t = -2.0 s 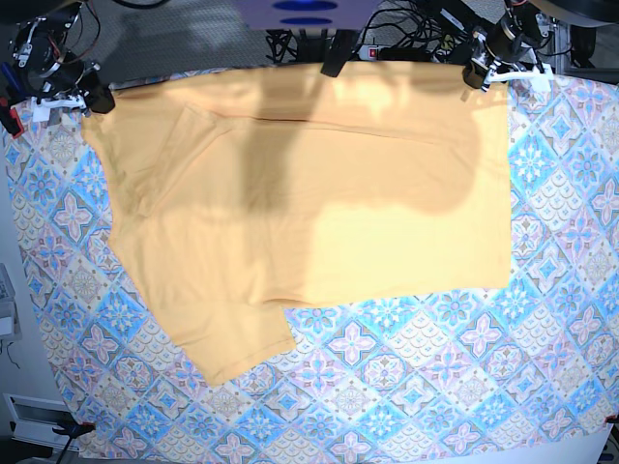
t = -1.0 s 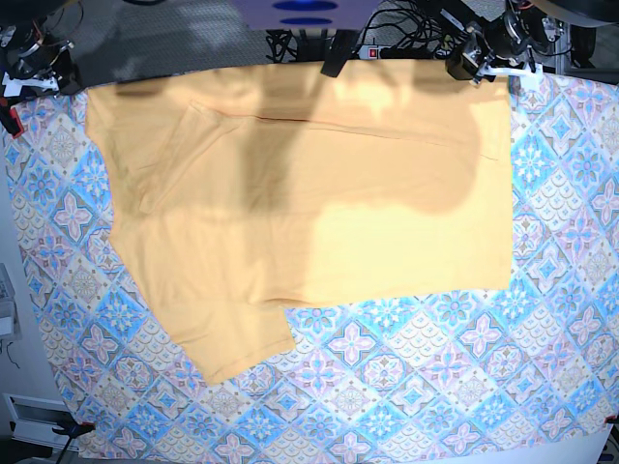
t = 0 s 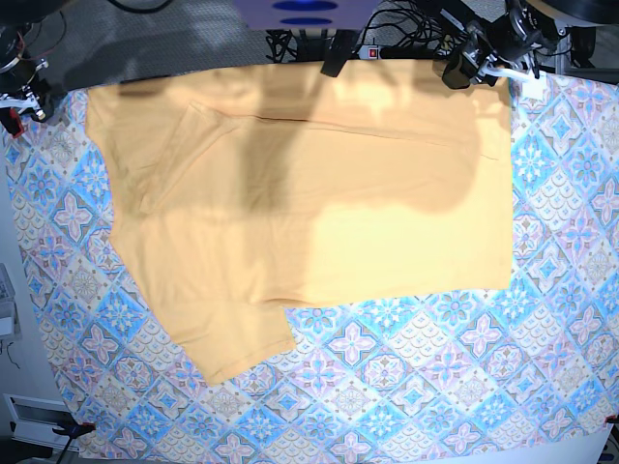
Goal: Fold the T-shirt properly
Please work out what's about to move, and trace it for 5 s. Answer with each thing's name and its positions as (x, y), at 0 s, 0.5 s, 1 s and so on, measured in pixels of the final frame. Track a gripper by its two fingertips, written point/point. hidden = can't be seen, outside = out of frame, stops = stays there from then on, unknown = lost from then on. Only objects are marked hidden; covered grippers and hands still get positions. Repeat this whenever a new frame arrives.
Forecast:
robot's left gripper: (452, 68)/(444, 79) (456, 111)/(449, 121) (505, 187)/(499, 199) (530, 241)/(523, 255) (537, 250)/(529, 264) (512, 245)/(503, 258) (504, 247)/(495, 260) (492, 247)/(491, 248) (493, 241)/(492, 242) (486, 229)/(485, 230) (487, 222)/(486, 223)
robot's right gripper: (56, 109)/(51, 101) (65, 143)/(59, 136) (103, 214)/(95, 209) (137, 237)/(128, 233) (143, 237)/(134, 232) (144, 236)/(134, 231) (144, 236)/(135, 231) (144, 237)/(135, 232) (140, 266)/(127, 259) (145, 290)/(129, 283) (146, 280)/(128, 277)

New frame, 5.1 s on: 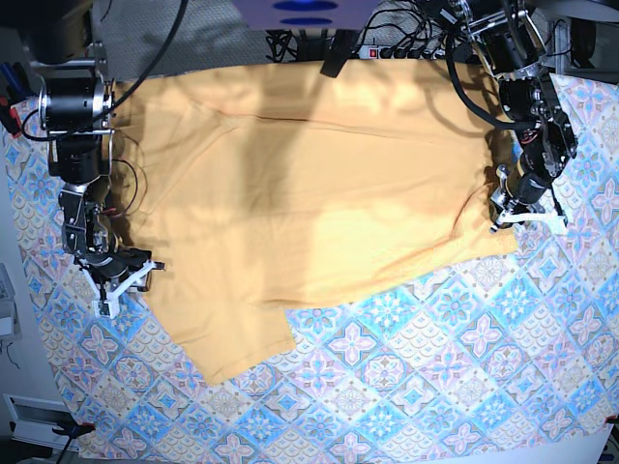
yellow T-shirt: (296, 193) (295, 192) (294, 192) (294, 192) (294, 192) (294, 192) (293, 191) (293, 191) (292, 189) (284, 178) (276, 162)
robot's left gripper: (495, 221)/(493, 223) (495, 215)/(494, 216) (495, 214)/(494, 216) (495, 214)/(494, 216) (496, 215)/(495, 217) (493, 210)/(492, 212) (492, 210)/(491, 212) (492, 210)/(491, 212) (494, 211)/(493, 212) (502, 208)/(500, 209) (503, 185)/(502, 186)
robot's right gripper: (149, 277)/(131, 275) (157, 274)/(139, 274) (152, 265)/(137, 264) (159, 251)/(158, 252) (139, 264)/(133, 264) (159, 262)/(139, 263) (149, 273)/(123, 273) (161, 265)/(147, 267) (148, 266)/(147, 267) (131, 259)/(130, 260) (114, 245)/(112, 245)

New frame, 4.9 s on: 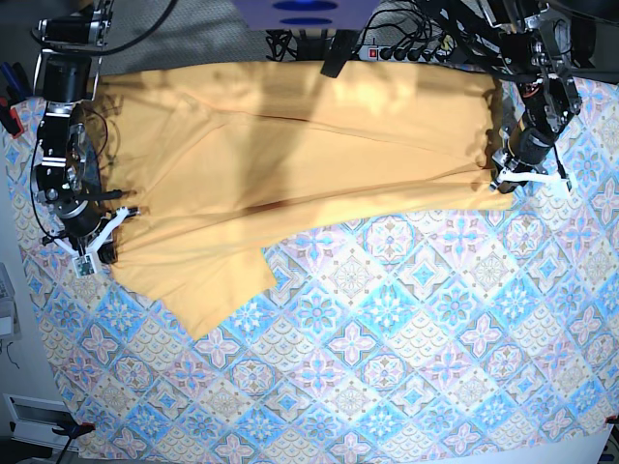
yellow T-shirt: (277, 164) (276, 153) (276, 148) (276, 146) (277, 142) stops
robot's left gripper: (499, 186)/(498, 187) (510, 168)/(509, 169) (508, 158)/(507, 158) (505, 148)/(504, 149) (505, 144)/(504, 145) (502, 133)/(491, 142) (504, 133)/(492, 142) (503, 133)/(491, 143) (503, 141)/(491, 151) stops
robot's right gripper: (110, 251)/(109, 251) (101, 221)/(100, 222) (99, 199)/(98, 199) (112, 181)/(111, 181) (103, 170)/(101, 170) (93, 209)/(80, 210) (149, 254)/(131, 257) (177, 247)/(158, 252) (178, 239)/(177, 240) (157, 230)/(156, 231) (128, 207)/(126, 208)

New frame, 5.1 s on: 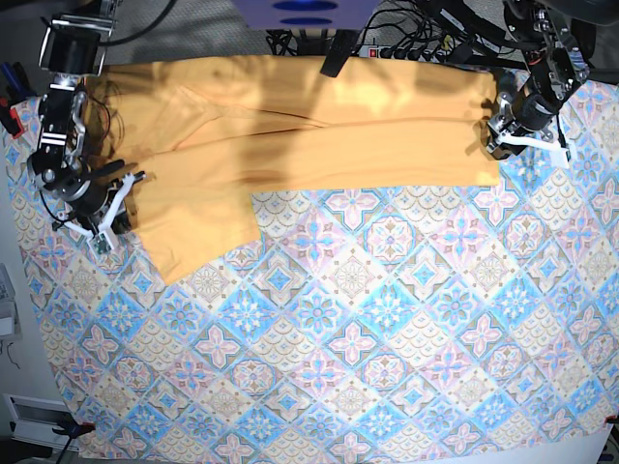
yellow T-shirt: (276, 139) (276, 139) (276, 140) (277, 140) (277, 140) (278, 137) (281, 133) (285, 129) (289, 126) stops
robot's right gripper: (127, 216)/(122, 219) (144, 234)/(129, 239) (161, 230)/(142, 236) (167, 230)/(148, 237) (171, 230)/(160, 235) (157, 216)/(156, 216) (147, 190)/(146, 190) (145, 162)/(144, 163) (119, 149)/(118, 149) (119, 141)/(115, 143) (155, 160)/(136, 170)

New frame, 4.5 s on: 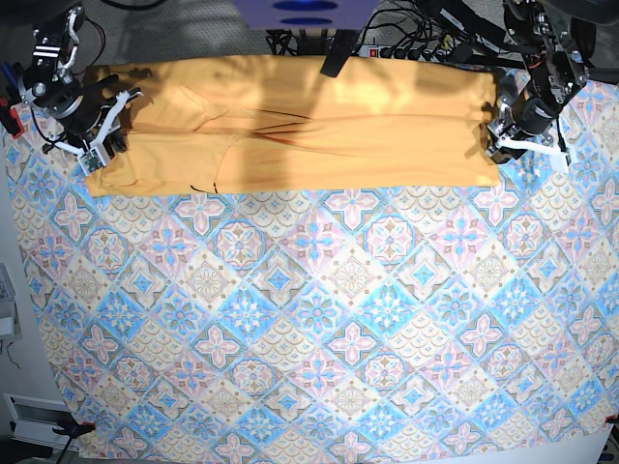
yellow T-shirt: (289, 126) (289, 126) (289, 126) (289, 126) (289, 126) (289, 126) (289, 126) (288, 125) (297, 125) (328, 130) (326, 132)
robot's left gripper: (503, 147)/(491, 156) (501, 133)/(485, 145) (517, 129)/(501, 141) (508, 132)/(489, 141) (506, 124)/(489, 134) (494, 125)/(475, 133) (481, 123)/(460, 129) (475, 123)/(462, 127) (486, 131)/(484, 132) (530, 156)/(527, 158) (510, 171)/(507, 173)
robot's right gripper: (120, 140)/(114, 143) (158, 160)/(140, 170) (189, 151)/(171, 162) (188, 154)/(170, 166) (187, 154)/(169, 166) (188, 154)/(170, 166) (188, 162)/(169, 174) (188, 161)/(170, 172) (187, 160)/(169, 172) (186, 149)/(169, 160) (179, 125)/(175, 127)

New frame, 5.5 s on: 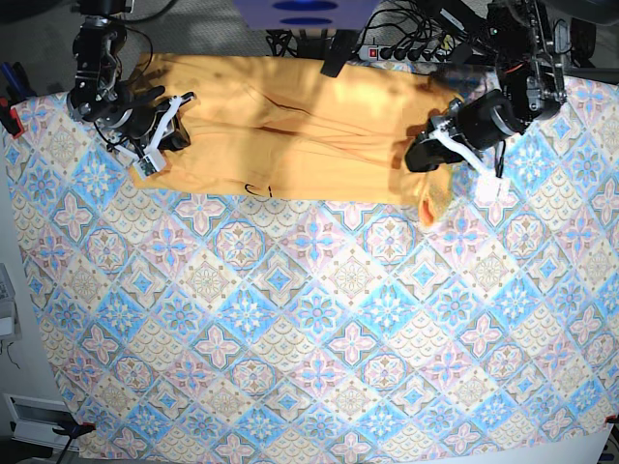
yellow T-shirt: (293, 130) (281, 130) (281, 130) (281, 130) (281, 130) (281, 130) (281, 130) (281, 130) (281, 129) (304, 139) (348, 159)
robot's left gripper: (417, 161)/(413, 161) (362, 149)/(359, 148) (351, 142)/(339, 140) (380, 156)/(359, 154) (445, 146)/(425, 148) (446, 136)/(427, 140) (418, 132)/(398, 134) (433, 132)/(414, 135) (411, 131)/(392, 133) (423, 149)/(421, 150) (474, 167)/(472, 168)
robot's right gripper: (182, 129)/(178, 131) (182, 131)/(178, 133) (182, 132)/(178, 134) (182, 133)/(178, 135) (181, 134)/(177, 137) (181, 134)/(177, 136) (182, 134)/(177, 136) (181, 135)/(177, 137) (181, 137)/(177, 139) (183, 141)/(179, 143) (177, 162)/(172, 165)

